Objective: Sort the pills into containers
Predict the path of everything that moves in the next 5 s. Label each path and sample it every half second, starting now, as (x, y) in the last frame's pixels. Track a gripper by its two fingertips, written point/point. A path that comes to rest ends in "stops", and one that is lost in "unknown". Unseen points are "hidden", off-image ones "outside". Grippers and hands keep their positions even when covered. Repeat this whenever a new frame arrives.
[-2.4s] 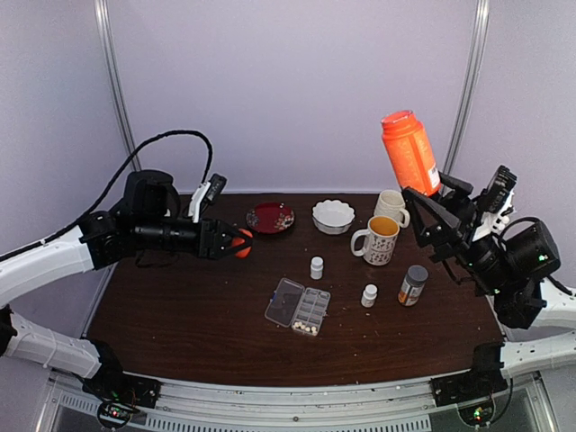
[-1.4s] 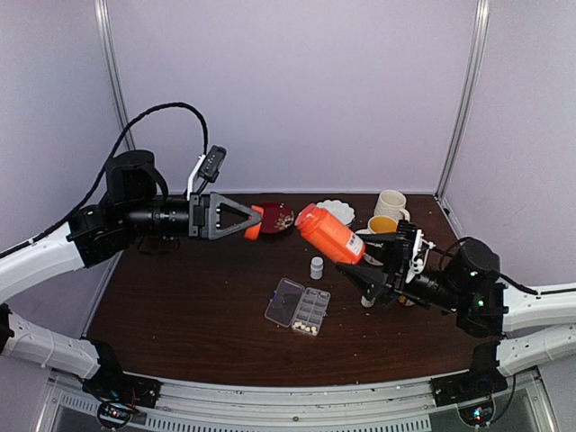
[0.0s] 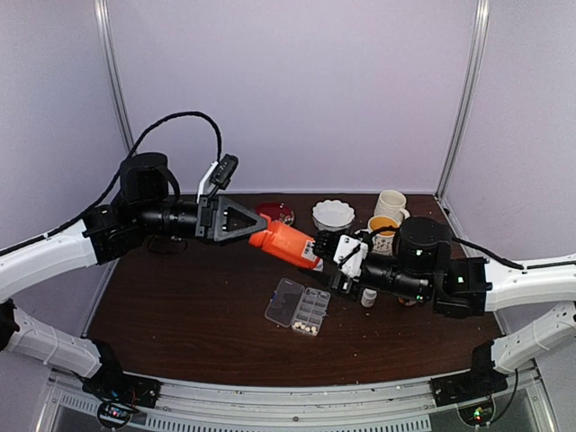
orange pill bottle: (288, 244) (287, 253) (290, 250) (291, 262) (292, 265) (297, 245) (303, 229) (301, 243) (296, 265) (294, 268) (293, 270)
orange bottle cap: (259, 231) (259, 243) (261, 240) (263, 251) (262, 257) (268, 236) (274, 218) (271, 236) (264, 262) (262, 265) (262, 267)
robot's left gripper: (265, 231)/(267, 226) (261, 246)/(267, 239) (266, 236)/(267, 240) (272, 239)/(264, 267) (270, 249)/(261, 271) (271, 234)/(263, 248) (233, 231)/(234, 282) (238, 210)/(251, 265) (261, 242)/(265, 294) (263, 245)/(263, 295) (266, 254)/(266, 287)
robot's right gripper: (299, 270)/(308, 242) (300, 275)/(309, 248) (302, 274)/(307, 248) (307, 286)/(307, 264) (310, 286)/(309, 266) (310, 272)/(311, 254) (320, 253)/(322, 234) (322, 265)/(321, 241) (317, 286)/(314, 257) stops

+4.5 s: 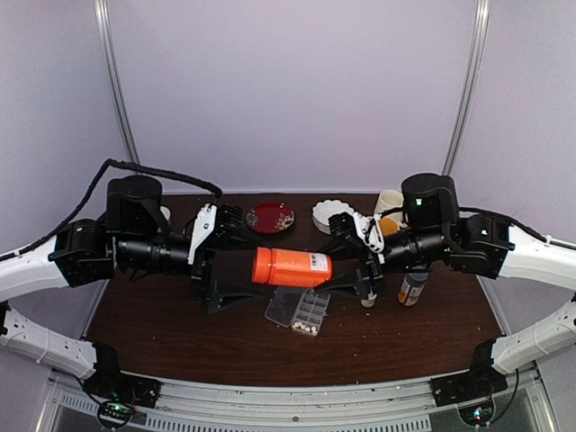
orange pill bottle: (293, 268) (293, 270) (293, 272) (294, 262) (298, 255) (304, 244) (304, 222) (303, 205) (299, 210) (296, 211) (294, 211)
orange bottle cap: (262, 266) (262, 267) (262, 268) (265, 258) (269, 250) (275, 237) (277, 213) (278, 196) (273, 203) stops
robot's left gripper: (263, 245)/(263, 295) (266, 254)/(266, 287) (266, 257)/(265, 287) (265, 260)/(259, 283) (275, 238)/(261, 259) (246, 229)/(248, 282) (211, 188)/(235, 217) (242, 197)/(251, 223) (270, 191)/(267, 217) (273, 197)/(265, 222) (272, 199)/(266, 221)
robot's right gripper: (315, 288)/(312, 260) (315, 289)/(312, 261) (314, 292)/(310, 265) (312, 292)/(307, 269) (318, 274)/(315, 254) (324, 268)/(322, 246) (321, 244)/(325, 222) (318, 227)/(324, 208) (315, 230)/(318, 210) stops

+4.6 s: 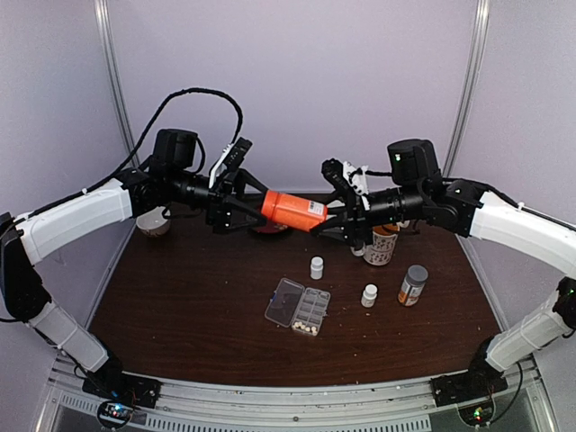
orange pill bottle: (295, 211) (294, 211) (293, 211) (293, 212) (290, 216) (287, 220) (280, 225) (265, 233) (228, 240) (215, 249) (211, 253)
orange bottle cap: (270, 204) (269, 204) (267, 204) (267, 205) (264, 211) (261, 216) (254, 223) (241, 230) (215, 231) (209, 238) (207, 240)
robot's left gripper: (273, 198)/(265, 222) (273, 199)/(266, 222) (273, 200)/(266, 221) (271, 201)/(267, 215) (271, 202)/(266, 226) (267, 201)/(262, 230) (268, 207)/(262, 233) (243, 220)/(246, 243) (212, 233)/(224, 242) (203, 239)/(215, 249) (199, 240)/(216, 254)
robot's right gripper: (312, 230)/(315, 210) (312, 230)/(314, 210) (310, 229)/(313, 209) (308, 230)/(311, 211) (309, 233)/(309, 216) (306, 234)/(306, 216) (309, 239)/(309, 215) (333, 222)/(348, 193) (337, 229)/(354, 202) (343, 250)/(361, 224) (344, 260)/(363, 237)

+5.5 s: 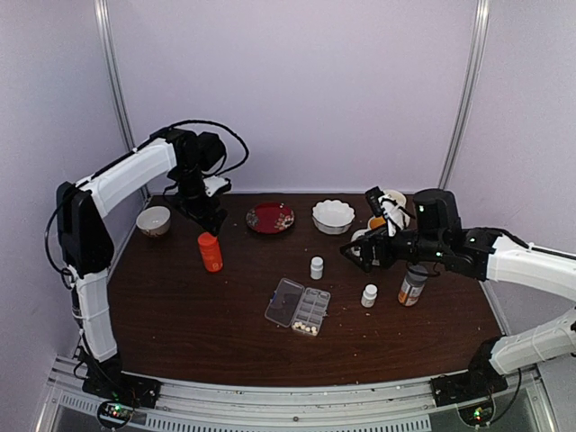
robot's left gripper: (190, 218)/(216, 235) (176, 204)/(207, 216) (184, 205)/(214, 211) (187, 198)/(216, 204) (190, 199)/(219, 206) (191, 201)/(220, 209) (193, 204)/(220, 212) stops
robot's right gripper: (342, 249)/(367, 235) (321, 243)/(344, 235) (310, 253)/(329, 245) (310, 257)/(325, 251) (313, 261)/(326, 256) (315, 263)/(324, 259) (316, 259)/(325, 255) (315, 260)/(327, 255) stops

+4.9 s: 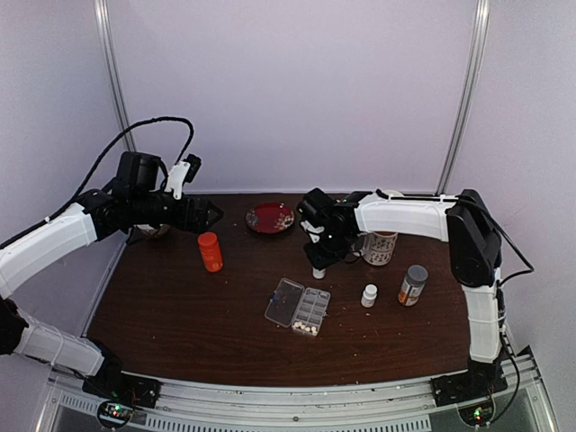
small white pill bottle: (319, 268) (310, 239) (296, 220) (275, 218) (260, 217) (258, 218) (255, 220) (253, 222) (252, 223) (255, 225) (258, 227)
robot's left gripper: (195, 206)/(222, 215) (192, 209)/(219, 218) (220, 205)/(241, 237) (236, 202)/(253, 242) (243, 206)/(255, 237) (249, 215)/(254, 230) (247, 212)/(252, 227) (245, 218)/(250, 233) (245, 220)/(250, 235) (246, 222)/(250, 236) (252, 225)/(256, 237)
robot's right gripper: (318, 264)/(326, 260) (313, 244)/(322, 240) (300, 209)/(308, 207) (277, 208)/(282, 206) (269, 214)/(274, 212) (263, 219)/(268, 216) (260, 216)/(266, 212) (257, 221)/(263, 214) (257, 223)/(263, 215) stops

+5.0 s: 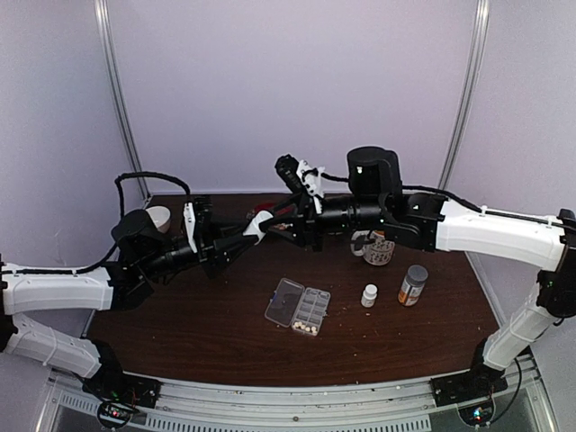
small white pill bottle: (258, 227) (259, 230) (261, 232) (261, 233) (260, 233) (260, 234) (263, 235) (264, 236) (264, 238) (265, 243) (267, 250)
robot's left gripper: (252, 225)/(256, 237) (247, 211)/(260, 246) (250, 216)/(262, 250) (254, 229)/(259, 242) (253, 233)/(258, 247) (250, 232)/(255, 247) (253, 231)/(258, 246) (254, 232)/(258, 247) (254, 233)/(258, 249) (255, 236)/(259, 251) (258, 246)/(261, 261)
robot's right gripper: (261, 226)/(265, 216) (267, 229)/(271, 220) (268, 230)/(270, 221) (267, 226)/(270, 218) (273, 229)/(282, 215) (305, 209)/(325, 208) (278, 218)/(292, 222) (269, 228)/(281, 231) (270, 233)/(277, 234) (270, 236)/(276, 234) (275, 252)/(274, 239)

